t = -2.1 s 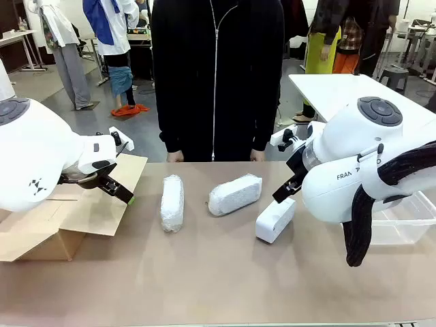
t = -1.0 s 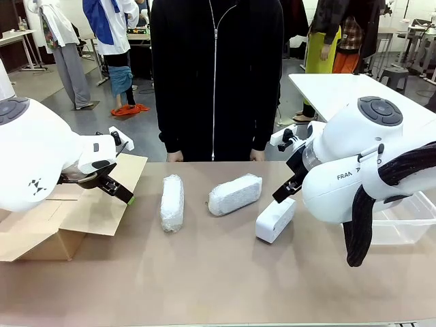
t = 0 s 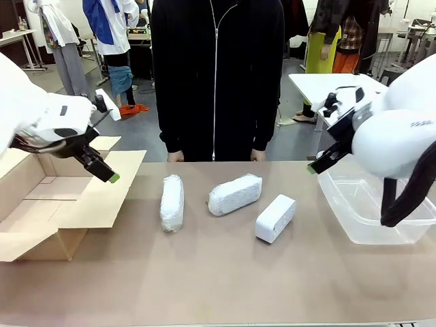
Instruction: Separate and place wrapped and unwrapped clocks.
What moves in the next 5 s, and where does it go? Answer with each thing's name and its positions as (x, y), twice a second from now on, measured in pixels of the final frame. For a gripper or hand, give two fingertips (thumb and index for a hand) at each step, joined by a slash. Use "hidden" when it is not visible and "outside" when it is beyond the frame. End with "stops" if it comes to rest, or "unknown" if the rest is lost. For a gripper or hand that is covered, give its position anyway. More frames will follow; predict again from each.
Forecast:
hand on the left: (182, 163)/(176, 165) (182, 163)/(175, 165) (181, 163)/(175, 165) (181, 163)/(175, 165) (181, 163)/(175, 165) (181, 162)/(174, 164) (180, 162)/(174, 164) (181, 162)/(175, 164) (184, 148)/(177, 148) (185, 116)/(175, 122) (189, 126)/(171, 149)
robot's left gripper: (115, 179)/(97, 158) (82, 167)/(68, 138) (27, 160)/(19, 130) (3, 160)/(6, 131) outside/(0, 129) outside outside outside stops
robot's right gripper: (330, 153)/(309, 170) (349, 141)/(339, 160) (366, 133)/(366, 152) (363, 141)/(364, 160) (371, 138)/(380, 157) (392, 131)/(399, 153) (385, 137)/(394, 159) stops

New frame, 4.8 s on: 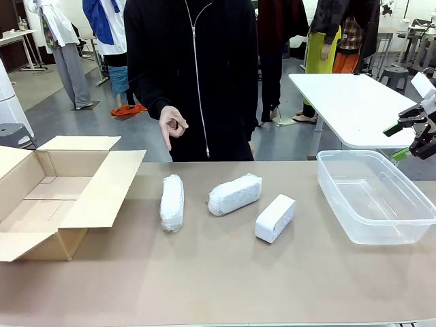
hand on the left: (187, 127)/(170, 150) (190, 126)/(173, 148) (194, 125)/(176, 146) (196, 125)/(179, 146) (197, 125)/(180, 146) (198, 125)/(181, 146) (199, 125)/(183, 147) stops
robot's left gripper: outside outside outside (11, 153)/(14, 130) (60, 157)/(45, 142) (98, 173)/(71, 159) (143, 182)/(113, 172) (175, 186)/(146, 178) (182, 180)/(154, 177) (182, 193)/(154, 190) (187, 199)/(159, 197)

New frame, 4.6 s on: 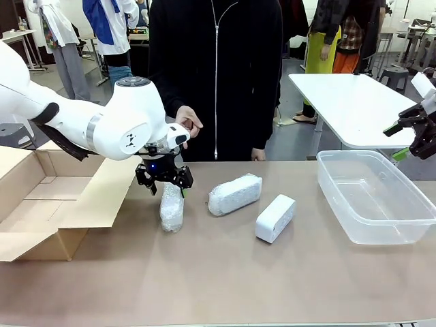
bubble-wrapped white clock: (172, 203) (172, 203) (172, 203) (171, 203) (169, 204) (165, 196) (157, 183) (145, 171) (134, 159) stops
hand on the left: (202, 127)/(186, 149) (202, 126)/(186, 148) (201, 126)/(185, 147) (200, 121)/(186, 140) (196, 109)/(186, 122) (186, 137)/(179, 143) (180, 160)/(174, 162) stops
robot's left gripper: (183, 194)/(155, 192) (187, 200)/(159, 198) (186, 203)/(159, 200) (183, 204)/(162, 202) (176, 206)/(168, 205) (177, 200)/(164, 197) (168, 172)/(167, 172) (149, 157)/(137, 155) (147, 158)/(131, 154) stops

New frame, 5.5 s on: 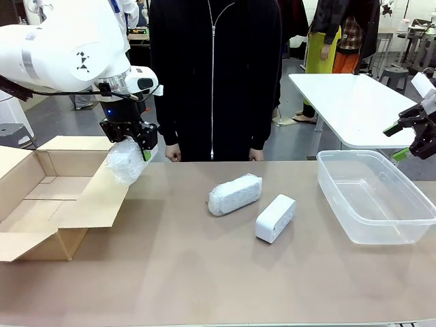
bubble-wrapped white clock: (131, 157) (93, 153) (55, 149) (29, 155) (18, 164) (33, 175) (42, 181) (45, 184) (56, 191) (60, 190) (60, 190)
robot's left gripper: (147, 158)/(131, 155) (127, 156)/(111, 152) (78, 153)/(61, 150) (35, 156)/(18, 153) (31, 166)/(15, 164) (51, 179)/(35, 177) (57, 183)/(42, 181) (60, 183)/(39, 180) (61, 180)/(36, 178) (61, 177)/(34, 175) (57, 167)/(28, 164)

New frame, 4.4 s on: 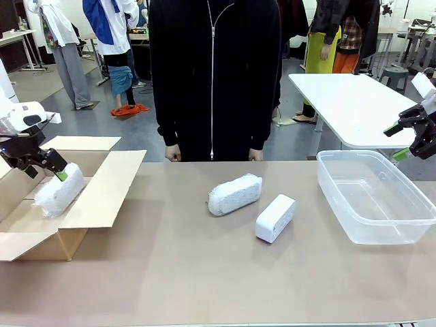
robot's left gripper: (62, 179)/(35, 176) (58, 169)/(30, 166) (52, 164)/(23, 161) (50, 161)/(20, 157) (50, 161)/(20, 157) (50, 161)/(20, 157) (48, 160)/(20, 154) (38, 163)/(22, 146) (28, 157)/(27, 136) (3, 160)/(13, 138) outside/(2, 135)

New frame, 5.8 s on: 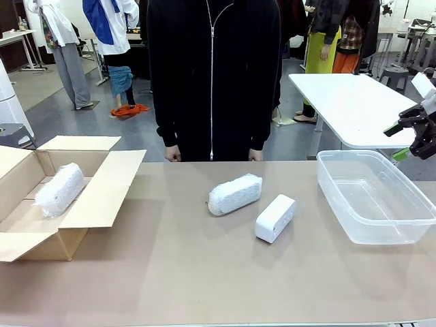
hand on the left: (180, 161)/(174, 161) (179, 161)/(172, 162) (175, 161)/(169, 162) (167, 162)/(160, 163) (170, 161)/(164, 163) (180, 161)/(174, 162) (182, 161)/(176, 161) stops
hand on the right: (250, 160)/(255, 162) (238, 137)/(247, 139) (227, 120)/(240, 124) (219, 127)/(239, 141) (222, 125)/(241, 140) (227, 122)/(244, 137) stops
robot's left gripper: outside outside outside outside outside outside/(12, 140) (57, 175)/(65, 155) (93, 184)/(99, 164) (125, 186)/(130, 168) (160, 186)/(162, 169) (195, 189)/(196, 171)

